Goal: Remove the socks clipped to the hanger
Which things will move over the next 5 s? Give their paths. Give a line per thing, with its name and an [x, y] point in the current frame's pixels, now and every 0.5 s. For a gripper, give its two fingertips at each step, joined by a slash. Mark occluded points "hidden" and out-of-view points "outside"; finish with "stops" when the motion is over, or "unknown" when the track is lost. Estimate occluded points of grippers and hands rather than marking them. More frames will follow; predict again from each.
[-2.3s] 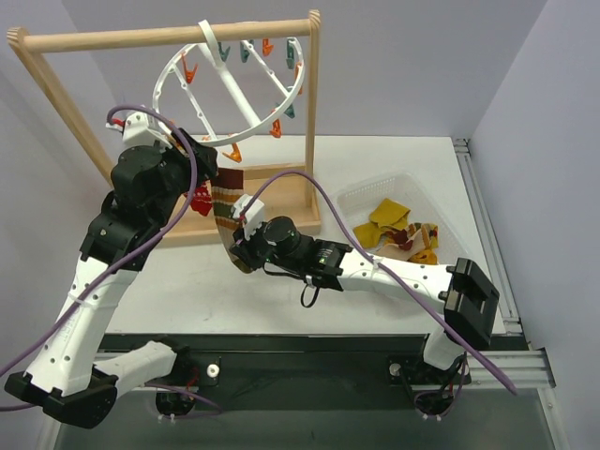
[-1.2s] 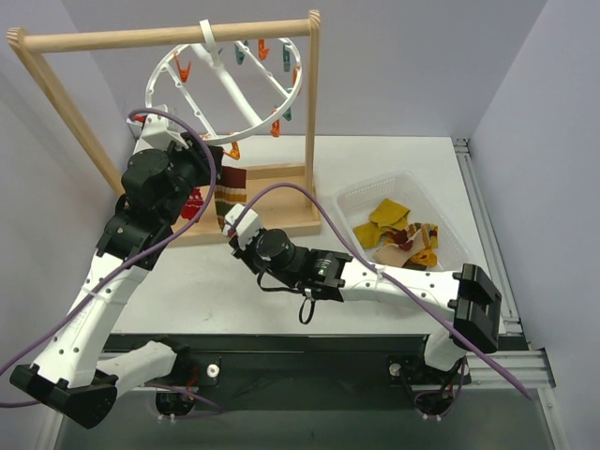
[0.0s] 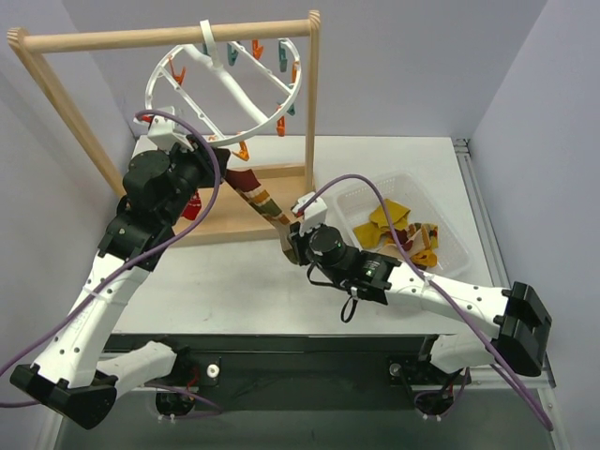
striped beige sock: [268, 211] [256, 209] [245, 211] [256, 217] [278, 227] [275, 227] [276, 224] [297, 254] [371, 225] [395, 236] [387, 220]
red patterned sock: [187, 184] [192, 188] [181, 185] [179, 183] [191, 192] [203, 199] [202, 187] [208, 195] [199, 189] stops
robot's left gripper: [221, 150]/[226, 150] [201, 155]/[229, 151] [195, 156]/[222, 149] [191, 157]/[221, 157] [212, 163]/[235, 161] [242, 155]/[257, 151] [249, 142]/[259, 140] [257, 139]/[257, 139] [255, 139]/[255, 139] [255, 136]/[256, 136] [256, 135]/[257, 135]
robot's right gripper: [289, 237]/[293, 235] [269, 233]/[273, 230] [265, 227]/[268, 224] [268, 235]/[272, 231] [280, 245]/[283, 242] [273, 245]/[275, 243] [273, 244]/[274, 242] [281, 250]/[282, 248] [366, 214]/[370, 214] [394, 225]/[414, 228] [325, 221]/[357, 214]

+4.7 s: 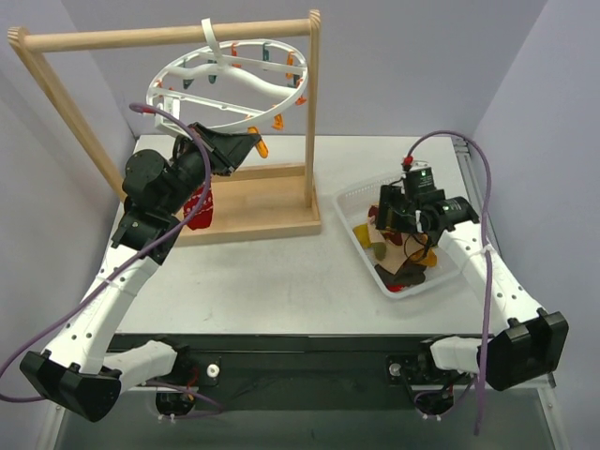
striped beige sock: [389, 225] [386, 217] stops
red patterned sock: [196, 190] [202, 193] [205, 191] [202, 190] [191, 198] [194, 207] [205, 214] [218, 223] [237, 223] [249, 219] [263, 235]
robot's left gripper: [256, 135]/[256, 135] [256, 135]/[257, 135] [258, 136]/[259, 135] [259, 136]/[260, 135] [258, 136]/[260, 135] [252, 148]/[269, 148] [200, 149]/[224, 159] [176, 152]/[211, 154] [193, 157]/[218, 148] [217, 157]/[234, 152] [230, 147]/[235, 145]
robot's right gripper: [379, 224]/[410, 226] [290, 231]/[319, 217] [220, 227]/[241, 206] [199, 220]/[219, 200] [191, 226]/[193, 224] [205, 237]/[207, 235] [213, 245]/[215, 242] [231, 266]/[232, 264] [256, 248]/[256, 246] [269, 244]/[268, 242] [274, 249]/[274, 247]

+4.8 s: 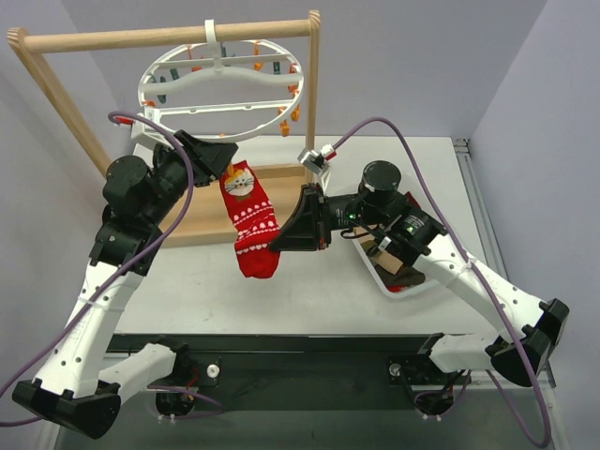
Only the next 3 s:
red patterned sock: [251, 219] [282, 259] [353, 225] [375, 250] [382, 260] stops
robot's left gripper: [223, 147]/[235, 144] [230, 146]/[234, 145] [223, 157]/[240, 155] [209, 179]/[241, 189] [269, 226]/[285, 248] [295, 265]/[300, 278] [278, 279]/[275, 288]
robot's right gripper: [270, 246]/[270, 244] [287, 253]/[287, 251] [357, 219]/[359, 219] [383, 227]/[391, 230] [362, 242]/[387, 244] [317, 271]/[348, 268] [333, 291]/[361, 293]

